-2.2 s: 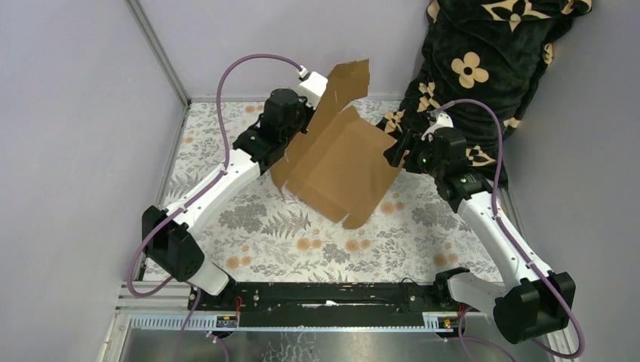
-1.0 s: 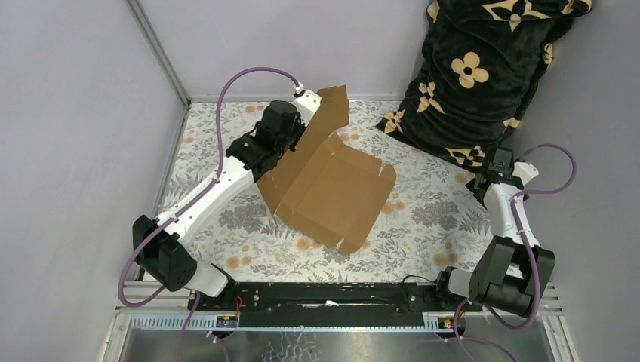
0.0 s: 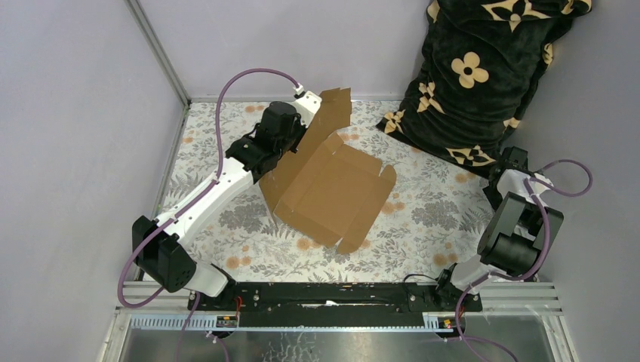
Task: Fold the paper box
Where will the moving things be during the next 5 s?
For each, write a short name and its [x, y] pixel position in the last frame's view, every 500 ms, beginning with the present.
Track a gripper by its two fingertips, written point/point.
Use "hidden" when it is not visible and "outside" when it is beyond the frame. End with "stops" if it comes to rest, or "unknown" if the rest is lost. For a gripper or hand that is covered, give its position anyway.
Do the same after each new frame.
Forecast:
robot's right gripper: [495, 203]/[505, 221] [497, 196]/[507, 214] [493, 190]/[505, 208] [491, 193]/[503, 211] [495, 196]/[507, 213] [496, 197]/[508, 212] [499, 200]/[508, 211] [500, 202]/[509, 213] [503, 205]/[507, 211] [496, 204]/[501, 209] [460, 181]/[465, 185]

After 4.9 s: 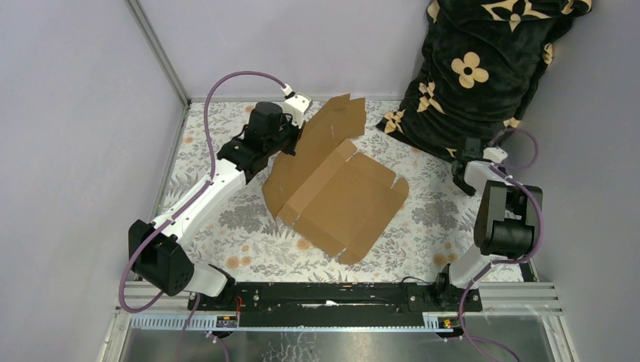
brown cardboard box: [333, 185] [333, 185] [337, 188] [339, 193] [340, 195] [339, 196] [341, 199] [341, 203] stops
robot's left gripper: [299, 134]/[299, 134] [297, 134]/[297, 134] [304, 138]/[304, 138] [307, 144]/[307, 144] [309, 150]/[309, 150] [307, 153]/[307, 153] [304, 156]/[304, 156] [300, 159]/[300, 159] stops
robot's right gripper: [467, 187]/[473, 192] [438, 168]/[452, 177] [405, 153]/[422, 162] [373, 177]/[388, 184] [361, 193]/[376, 199] [360, 193]/[375, 199] [347, 153]/[357, 157] [345, 151]/[349, 154] [352, 146]/[356, 150] [351, 153]/[354, 157] [343, 165]/[347, 168]

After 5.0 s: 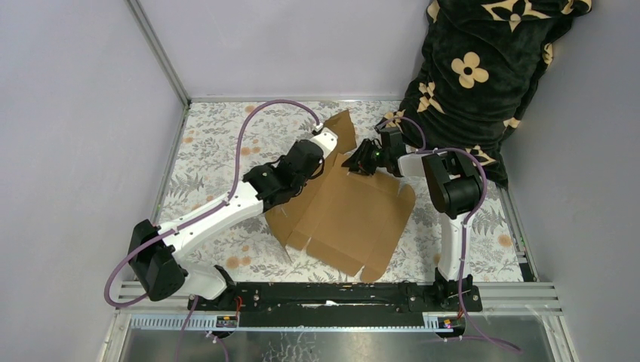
robot's left gripper: [299, 161]/[299, 161] [300, 164]/[300, 164] [301, 166]/[301, 166] [301, 168]/[301, 168] [305, 178]/[305, 178] [303, 181]/[303, 181] [303, 182]/[303, 182] [298, 180]/[298, 180] [299, 182]/[299, 182] stops
robot's right gripper: [343, 165]/[347, 169] [340, 164]/[346, 169] [336, 168]/[340, 171] [332, 181]/[335, 182] [329, 182]/[333, 184] [343, 178]/[347, 180] [349, 140]/[353, 143] [346, 125]/[349, 127] [342, 126]/[345, 129] [326, 144]/[328, 145] [322, 160]/[324, 161]

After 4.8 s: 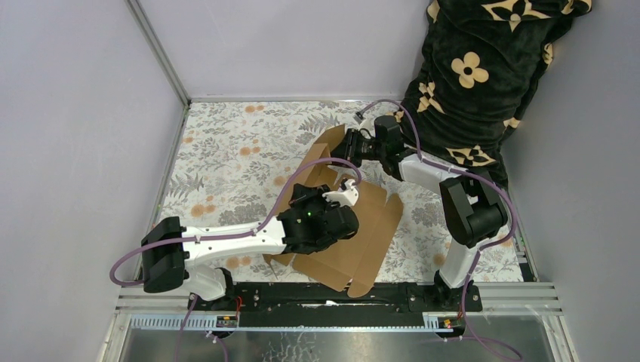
robot's right gripper: [324, 160]/[325, 161] [324, 163]/[326, 164] [359, 139]/[362, 142] [351, 130]/[354, 136] [333, 136]/[336, 141] [334, 153]/[336, 158] [331, 151]/[334, 155] [328, 159]/[331, 163] [330, 165]/[332, 169] [332, 170]/[334, 173] [333, 174]/[337, 176]

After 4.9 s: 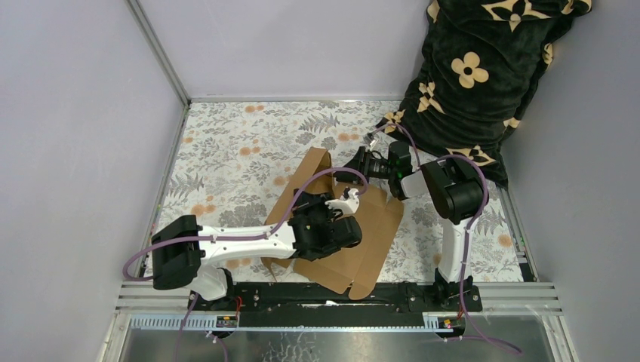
brown cardboard box: [333, 224] [332, 225] [332, 225] [331, 225] [331, 225] [331, 225] [332, 224] [332, 221] [331, 220] [331, 221] [319, 220]
robot's right gripper: [333, 174]/[336, 178] [333, 172]/[336, 173] [329, 173]/[334, 170] [325, 175]/[328, 171] [324, 176]/[324, 171] [318, 178]/[320, 172] [316, 175]/[319, 171] [311, 172]/[314, 168] [311, 169]/[315, 167] [312, 170]/[316, 167] [319, 172]/[323, 171]

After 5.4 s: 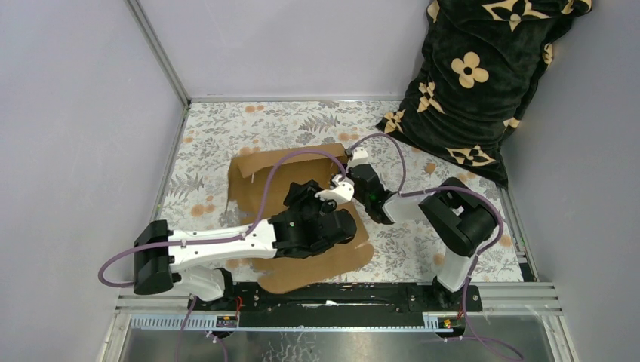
brown cardboard box: [298, 215] [315, 222] [336, 230] [337, 231] [336, 230] [335, 229] [335, 229] [335, 227] [336, 226] [335, 226] [333, 221]
robot's left gripper: [294, 184]/[305, 190] [281, 175]/[296, 179] [231, 168]/[249, 163] [224, 185]/[243, 176] [217, 192]/[231, 181] [238, 187]/[252, 179] [247, 192]/[261, 186] [252, 187]/[266, 183] [253, 191]/[267, 188] [254, 193]/[267, 190] [242, 186]/[252, 179]
robot's right gripper: [334, 180]/[334, 180] [357, 185]/[357, 185] [377, 194]/[378, 194] [381, 197]/[381, 197] [380, 196]/[380, 196] [374, 194]/[375, 194] [372, 192]/[372, 192] [369, 190]/[370, 190] [369, 189]/[369, 189] [371, 189]/[372, 189] [374, 188]/[374, 188]

